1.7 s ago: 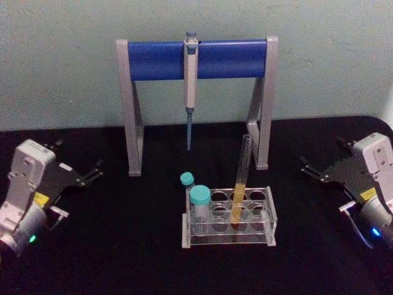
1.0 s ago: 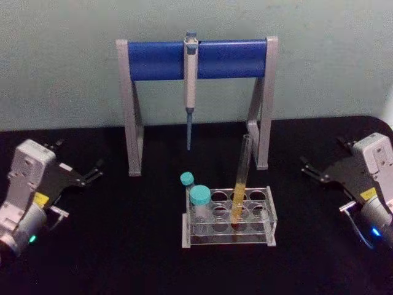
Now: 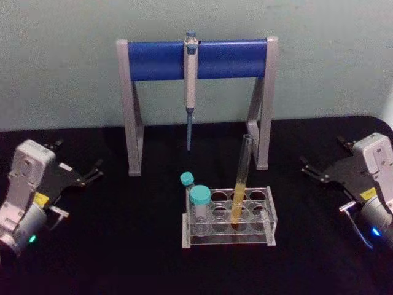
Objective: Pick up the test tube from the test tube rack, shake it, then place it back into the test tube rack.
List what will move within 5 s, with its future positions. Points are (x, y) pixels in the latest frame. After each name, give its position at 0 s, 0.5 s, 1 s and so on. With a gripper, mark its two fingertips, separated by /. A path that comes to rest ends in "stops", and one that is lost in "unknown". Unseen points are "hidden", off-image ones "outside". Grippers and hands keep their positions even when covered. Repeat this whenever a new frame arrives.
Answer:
robot's right gripper: (305, 157)/(340, 138) (305, 157)/(340, 138) (304, 159)/(339, 140) (282, 170)/(315, 151) (251, 186)/(280, 167) (226, 176)/(254, 159) (222, 166)/(250, 150) (222, 165)/(250, 150) (228, 161)/(244, 152) (233, 159)/(240, 155) (233, 158)/(240, 154)

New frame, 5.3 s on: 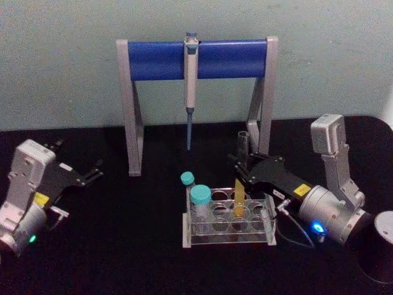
glass test tube with yellow liquid: (241, 174) (244, 157) (247, 143) (248, 153) (248, 163) (247, 167) (237, 143) (253, 142) (266, 146) (257, 165) (231, 155)
robot's right gripper: (233, 155)/(240, 151) (237, 138)/(244, 132) (239, 125)/(246, 119) (248, 121)/(256, 115) (265, 139)/(273, 134) (233, 150)/(240, 143) (230, 124)/(238, 119) (243, 119)/(251, 114) (261, 127)/(270, 121) (247, 150)/(255, 144) (223, 136)/(230, 130)

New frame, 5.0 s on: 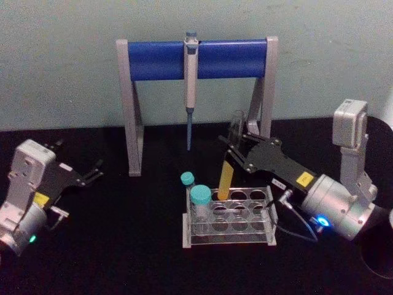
glass test tube with yellow liquid: (231, 155) (240, 140) (249, 138) (265, 148) (255, 167) (245, 149) (242, 137) (249, 135) (249, 136) (248, 136) (248, 141)
robot's right gripper: (223, 136)/(230, 130) (233, 121)/(240, 116) (242, 120)/(250, 115) (261, 131)/(269, 125) (241, 151)/(248, 145) (223, 132)/(230, 126) (239, 117)/(247, 112) (241, 117)/(249, 112) (242, 118)/(250, 113) (241, 118)/(249, 113) (241, 123)/(249, 117)

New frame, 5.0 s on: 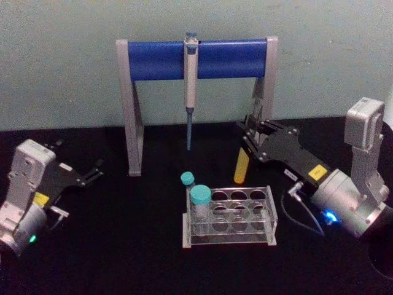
glass test tube with yellow liquid: (248, 141) (250, 159) (248, 159) (246, 163) (244, 171) (244, 177) (243, 182) (242, 183) (239, 179) stops
robot's right gripper: (241, 123)/(249, 117) (242, 140)/(249, 135) (240, 140)/(248, 134) (237, 143)/(245, 138) (236, 153)/(244, 148) (237, 159)/(244, 154) (235, 165)/(243, 160) (235, 166)/(242, 161) (229, 169)/(245, 158) (223, 174)/(252, 154) (230, 174)/(260, 153)

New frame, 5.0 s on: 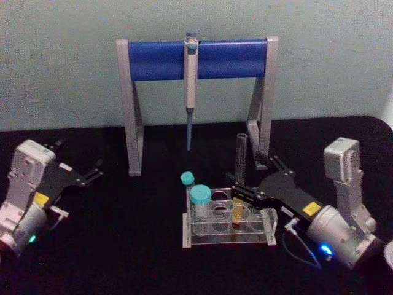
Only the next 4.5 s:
robot's right gripper: (230, 174)/(260, 153) (276, 165)/(311, 149) (284, 176)/(320, 164) (281, 186)/(316, 174) stops

